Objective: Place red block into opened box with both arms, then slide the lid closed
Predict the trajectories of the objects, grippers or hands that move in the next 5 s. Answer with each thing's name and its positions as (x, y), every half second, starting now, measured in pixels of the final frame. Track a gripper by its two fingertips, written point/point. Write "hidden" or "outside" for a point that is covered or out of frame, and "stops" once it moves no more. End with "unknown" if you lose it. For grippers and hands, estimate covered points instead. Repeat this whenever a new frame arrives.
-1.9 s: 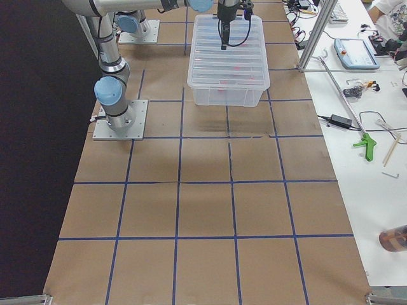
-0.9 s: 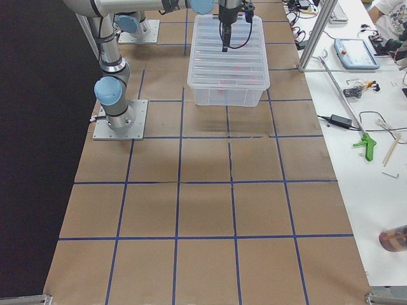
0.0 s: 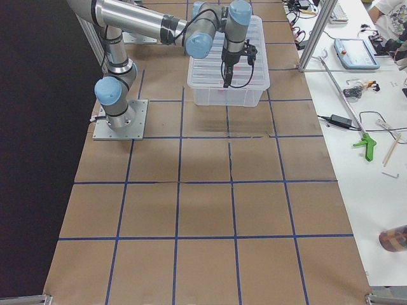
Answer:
clear plastic lid: (228, 51) (228, 51) (228, 51) (228, 58) (228, 65) (228, 72) (228, 76) (228, 80) (228, 83) stops
left gripper: (226, 88)/(226, 83) (224, 94)/(225, 88) (223, 99)/(223, 94) (223, 108)/(224, 102) (223, 117)/(224, 111) (224, 125)/(224, 119) (222, 129)/(223, 123) (220, 132)/(221, 125) (218, 130)/(219, 124) (220, 104)/(220, 98) (222, 78)/(222, 73)

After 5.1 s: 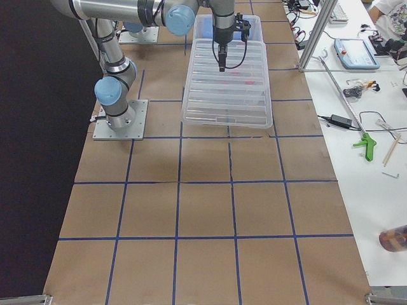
left gripper: (222, 71)/(222, 67) (222, 63)/(222, 58) (221, 54)/(221, 50) (221, 48)/(221, 44) (221, 49)/(222, 45) (221, 50)/(222, 46) (221, 51)/(222, 47) stops
right gripper: outside outside outside outside outside outside outside outside (226, 27)/(230, 27) (225, 36)/(231, 36) (225, 38)/(231, 38)

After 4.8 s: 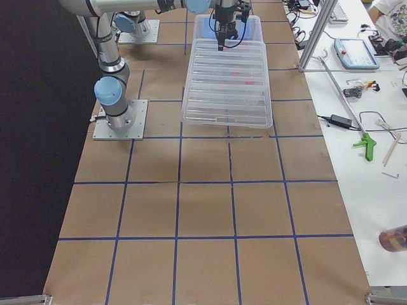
clear plastic lid: (228, 83) (228, 83) (228, 83) (228, 83) (228, 83) (228, 83) (228, 83) (228, 81) (228, 78) (229, 75) (229, 71)
left gripper: (220, 51)/(221, 46) (224, 57)/(225, 53) (228, 70)/(229, 65) (231, 98)/(232, 93) (235, 126)/(236, 120) (237, 147)/(238, 142) (232, 147)/(233, 141) (228, 145)/(229, 139) (224, 140)/(226, 134) (223, 136)/(224, 129) (224, 131)/(226, 125)
right gripper: (225, 41)/(231, 41) (225, 33)/(231, 33) (225, 28)/(231, 28) outside outside outside outside outside outside outside outside

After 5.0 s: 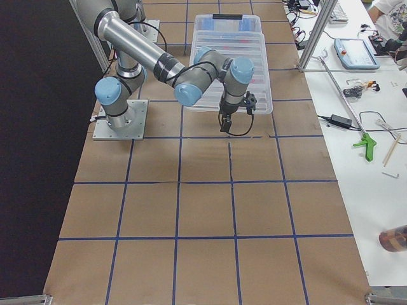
clear plastic lid: (229, 71) (229, 68) (228, 64) (228, 61) (228, 57) (228, 54) stops
left gripper: (225, 132)/(226, 125) (224, 126)/(225, 120) (223, 121)/(224, 115) (222, 117)/(223, 110) (222, 113)/(223, 106) (221, 109)/(222, 103) (223, 102)/(224, 96) (226, 95)/(227, 89) (226, 77)/(226, 72) (222, 51)/(223, 47) (221, 47)/(222, 43)

